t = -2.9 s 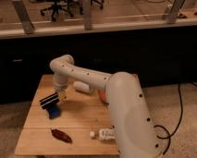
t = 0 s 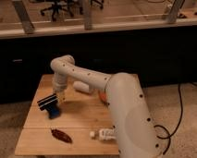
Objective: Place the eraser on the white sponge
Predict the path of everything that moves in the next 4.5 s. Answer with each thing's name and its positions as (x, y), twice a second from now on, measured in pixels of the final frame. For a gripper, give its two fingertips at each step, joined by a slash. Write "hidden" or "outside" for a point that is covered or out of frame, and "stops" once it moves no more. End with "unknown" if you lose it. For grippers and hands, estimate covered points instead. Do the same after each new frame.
black eraser with white stripes: (48, 102) (48, 102) (48, 103) (49, 105) stops
robot's right gripper: (57, 101)/(56, 99) (57, 100)/(56, 99) (57, 101)/(56, 100) (57, 103)/(57, 102) (58, 105)/(57, 103) (59, 108)/(55, 102) (61, 111)/(53, 99) (61, 111)/(52, 99) (61, 110)/(52, 98) (60, 106)/(51, 92)

